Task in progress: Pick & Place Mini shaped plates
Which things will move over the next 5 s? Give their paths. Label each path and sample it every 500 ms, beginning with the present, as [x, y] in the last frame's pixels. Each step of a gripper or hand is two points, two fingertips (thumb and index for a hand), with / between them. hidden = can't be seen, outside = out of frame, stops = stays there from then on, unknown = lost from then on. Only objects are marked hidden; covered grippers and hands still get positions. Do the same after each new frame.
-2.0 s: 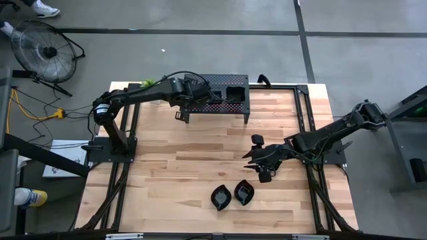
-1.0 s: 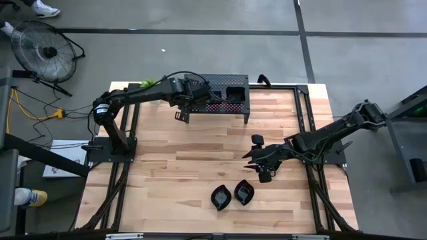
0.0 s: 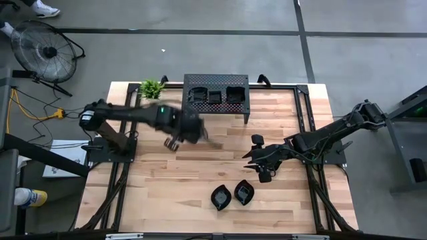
robot's left gripper: [191, 125]/[187, 131] [201, 175]/[196, 179] [211, 193]/[206, 197] [216, 207]/[210, 210] [221, 206]/[215, 208] [221, 206]/[217, 208] [221, 205]/[215, 207] [221, 201]/[215, 203] [220, 201]/[217, 202] [219, 202]/[218, 202] [218, 199]/[218, 199]

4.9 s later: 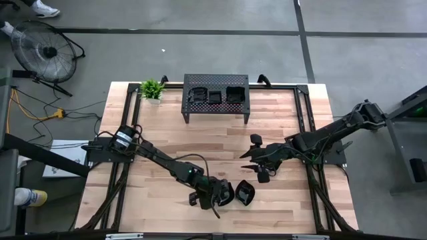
black leaf-shaped dish: [224, 195] [217, 183] [206, 167] [197, 146] [193, 114] [188, 92] [190, 90] [193, 87] [195, 90] stops
human hand: outside outside outside outside outside [141, 239]/[142, 233] [149, 237]/[147, 229] [154, 236]/[152, 229] [160, 233]/[157, 224] [162, 232]/[157, 219] [164, 231]/[157, 215]
robot's left gripper: [218, 201]/[218, 201] [211, 189]/[211, 189] [201, 174]/[201, 174] [192, 153]/[192, 153] [189, 121]/[189, 121] [183, 98]/[183, 98] [185, 100]/[185, 100] [187, 95]/[187, 95] [187, 96]/[187, 96] stops

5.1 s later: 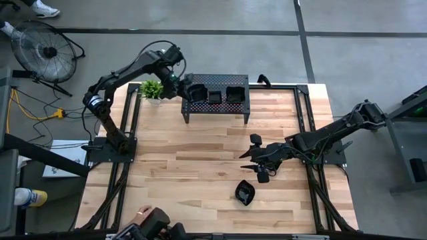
human hand: [164, 231]/[157, 215] [163, 230]/[155, 209] [162, 230]/[154, 211] [159, 231]/[152, 214] [155, 231]/[151, 216] [152, 232]/[149, 218] outside outside outside outside outside
robot's left gripper: [188, 99]/[188, 99] [189, 96]/[189, 96] [191, 94]/[191, 94] [191, 95]/[191, 95] [192, 96]/[190, 97] [189, 93]/[187, 94] [188, 93]/[186, 95] [193, 131]/[191, 132] [193, 163]/[191, 164] [197, 181]/[194, 182] [193, 188]/[191, 189]
robot's right gripper: [240, 167]/[239, 159] [240, 167]/[239, 159] [240, 167]/[239, 159] [240, 167]/[239, 159] [240, 167]/[239, 159] [240, 167]/[239, 159] [240, 167]/[239, 159] [240, 167]/[239, 159] [240, 176]/[238, 168] [245, 173]/[245, 167] [253, 180]/[257, 176]

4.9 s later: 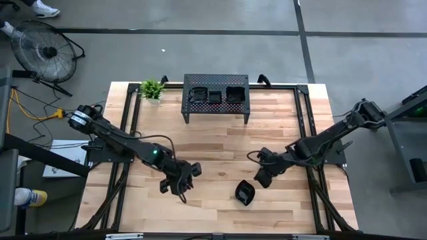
black leaf-shaped dish: [245, 193] [245, 193] [245, 193] [246, 193] [246, 193] [246, 193] [246, 193] [245, 192] [240, 189] [233, 174] [226, 162]
robot's left gripper: [193, 187]/[191, 188] [191, 187]/[189, 188] [191, 188]/[189, 189] [191, 188]/[189, 189] [191, 188]/[189, 189] [191, 188]/[189, 189] [191, 188]/[189, 189] [191, 188]/[189, 189] [191, 188]/[189, 189] [199, 182]/[197, 183] [204, 173]/[203, 174]
robot's right gripper: [254, 179]/[257, 175] [251, 185]/[255, 181] [250, 186]/[254, 182] [249, 186]/[253, 182] [246, 185]/[250, 180] [246, 186]/[249, 182] [246, 187]/[248, 183] [245, 183]/[246, 181] [241, 181]/[241, 181] [237, 164]/[237, 164] [231, 153]/[231, 153]

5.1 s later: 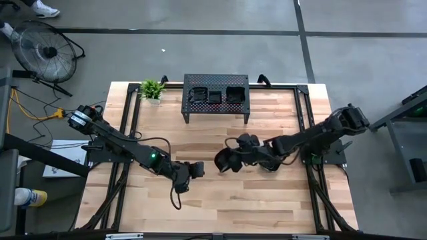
black leaf-shaped dish: [224, 160] [219, 154] [218, 153] [216, 149] stops
robot's left gripper: [205, 172]/[203, 172] [208, 166]/[207, 166] [213, 163]/[208, 163] [216, 156]/[210, 156] [215, 155]/[212, 155] stops
robot's right gripper: [229, 152]/[229, 152] [224, 146]/[224, 146] [224, 144]/[224, 144] [221, 141]/[221, 141] [221, 140]/[221, 140] [222, 140]/[222, 140] [221, 140]/[221, 140] [221, 140]/[221, 140] [221, 141]/[221, 141] [221, 143]/[221, 142] [221, 143]/[224, 139]

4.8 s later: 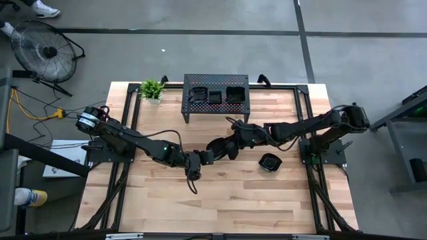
black leaf-shaped dish: [216, 149] [211, 145] [202, 122] [195, 103] [194, 95] [195, 93] stops
human hand: outside outside outside outside outside [152, 237]/[147, 226] [156, 235]/[152, 223] [158, 235]/[157, 223] [155, 236]/[155, 225] [151, 236]/[151, 227] [153, 233]/[145, 229]
robot's left gripper: [213, 156]/[213, 156] [207, 152]/[207, 152] [196, 128]/[196, 128] [190, 112]/[190, 112] [191, 103]/[191, 103] [191, 100]/[191, 100] [191, 98]/[191, 98] [193, 100]/[193, 100] [194, 99]/[191, 101] [192, 95]/[188, 97] [191, 88]/[187, 91]
robot's right gripper: [220, 144]/[222, 141] [232, 138]/[236, 133] [235, 147]/[239, 141] [234, 154]/[238, 148] stops

